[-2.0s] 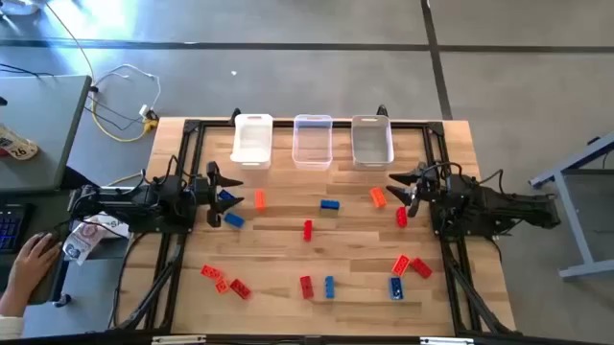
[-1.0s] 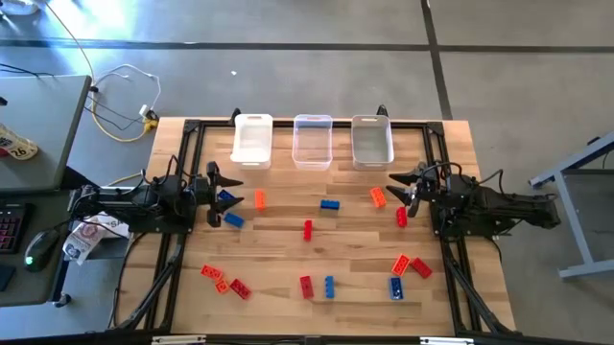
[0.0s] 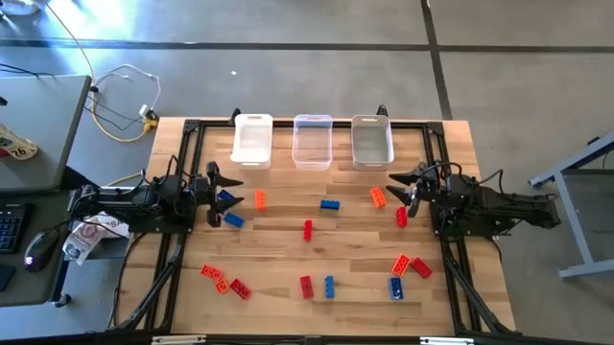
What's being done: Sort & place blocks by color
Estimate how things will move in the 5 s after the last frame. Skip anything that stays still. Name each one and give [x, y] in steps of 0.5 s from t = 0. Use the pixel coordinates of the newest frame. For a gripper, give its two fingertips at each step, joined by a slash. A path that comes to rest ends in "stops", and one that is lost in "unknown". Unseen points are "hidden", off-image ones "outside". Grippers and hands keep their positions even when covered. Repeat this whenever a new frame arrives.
robot's right gripper: [386, 187]/[389, 177] [386, 187]/[389, 177] [386, 187]/[389, 177] [391, 178]/[393, 168] [405, 164]/[408, 152] [381, 171]/[385, 158] [363, 179]/[367, 167] [346, 184]/[349, 171] [337, 200]/[338, 188] [331, 208]/[332, 196] [331, 212]/[332, 200]

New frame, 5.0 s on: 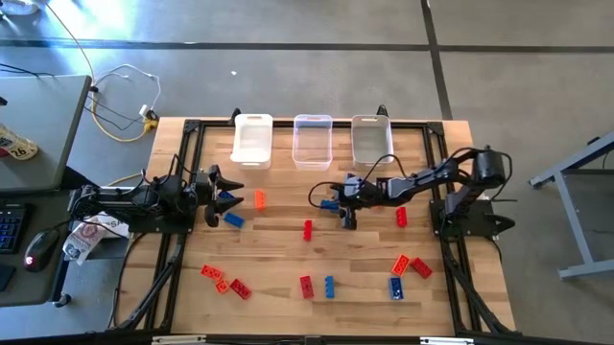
blue brick: [330, 204] [330, 202] [334, 184] [350, 147] [367, 125] [370, 133] [372, 141] [368, 144] [365, 147] [365, 149] hidden
robot's right gripper: [331, 212]/[332, 200] [332, 208]/[332, 204] [334, 187]/[335, 183] [351, 148]/[354, 144] [370, 127]/[374, 125] [371, 135]/[375, 133] [371, 148]/[375, 146] [368, 146]/[372, 144] [366, 151]/[369, 149] stops

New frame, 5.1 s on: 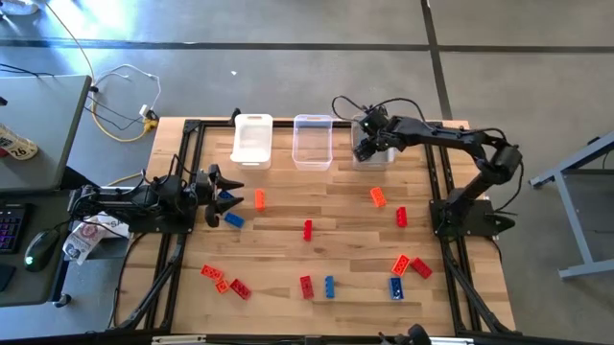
robot's left gripper: [244, 186]/[244, 198] [245, 187]/[245, 199] [245, 190]/[244, 204] [248, 205]/[244, 219] [237, 220]/[235, 234] [225, 246]/[223, 259] [211, 266]/[210, 280] [214, 265]/[215, 280] [215, 265]/[213, 280] stops

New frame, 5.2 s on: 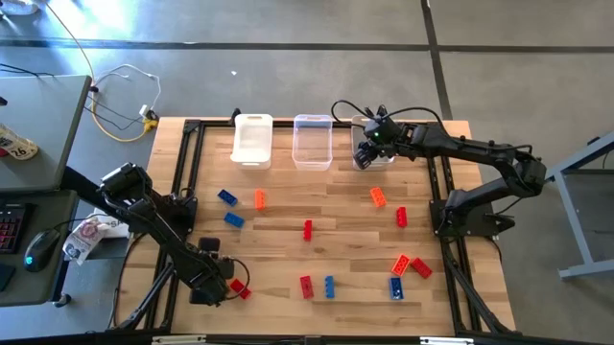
red-orange brick: hidden hidden hidden hidden hidden hidden hidden [250, 136] [255, 143] [258, 150] [258, 150]
robot's left gripper: [211, 268]/[209, 277] [209, 262]/[209, 269] [217, 228]/[219, 234] [228, 191]/[231, 196] [246, 162]/[250, 166] [243, 132]/[247, 135] [242, 128]/[248, 132] [249, 142]/[254, 145] [251, 147]/[257, 152] [252, 143]/[260, 149] [263, 135]/[270, 142]
robot's right gripper: [361, 148]/[368, 143] [361, 150]/[367, 144] [359, 164]/[365, 158] [359, 177]/[364, 170] [371, 186]/[377, 180] [385, 186]/[392, 182] [387, 196]/[396, 193] [388, 206]/[396, 202] [395, 214]/[403, 210] [404, 218]/[412, 215] [416, 210]/[425, 207]

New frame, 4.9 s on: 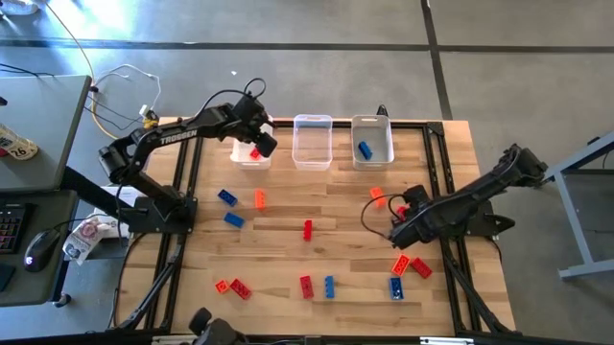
red brick: [401, 217] [401, 217] [401, 217] [401, 217] hidden hidden hidden hidden [350, 187] [334, 166] [324, 153]
robot's left gripper: [261, 134]/[269, 141] [262, 140]/[269, 147] [262, 140]/[269, 147] [262, 139]/[269, 147] [263, 138]/[270, 146] [262, 138]/[269, 145] [262, 138]/[269, 146] [264, 141]/[271, 149] [272, 157]/[277, 166] [266, 170]/[270, 181] [256, 175]/[259, 187]
robot's right gripper: [415, 212]/[424, 209] [413, 202]/[421, 198] [403, 211]/[410, 207] [398, 213]/[408, 209] [399, 215]/[409, 211] [399, 220]/[405, 218] [397, 216]/[401, 215] [372, 205]/[376, 202] [348, 191]/[351, 189] [330, 170]/[333, 168] [321, 156]/[323, 154]

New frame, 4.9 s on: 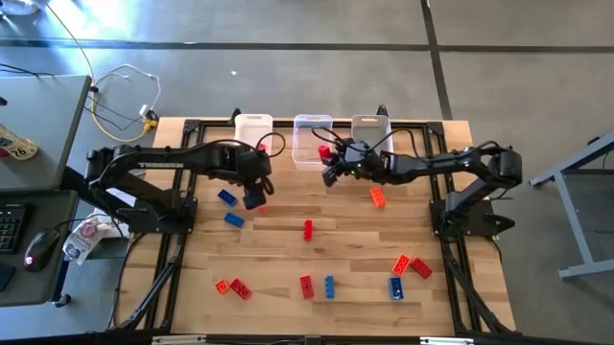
robot's left gripper: [258, 174]/[262, 186] [249, 184]/[252, 196] [243, 193]/[247, 204] [243, 203]/[245, 215] [239, 214]/[240, 226] [241, 213]/[239, 225] [235, 214]/[232, 226] [234, 216]/[231, 227] [234, 214]/[231, 225] [234, 218]/[233, 225] [255, 224]/[253, 230]
robot's right gripper: [322, 158]/[325, 156] [316, 155]/[319, 152] [317, 154]/[320, 152] [318, 154]/[323, 150] [319, 149]/[325, 144] [325, 152]/[330, 146] [324, 160]/[328, 154] [324, 160]/[329, 154] [325, 161]/[329, 155] [329, 166]/[332, 159] [332, 183]/[335, 175]

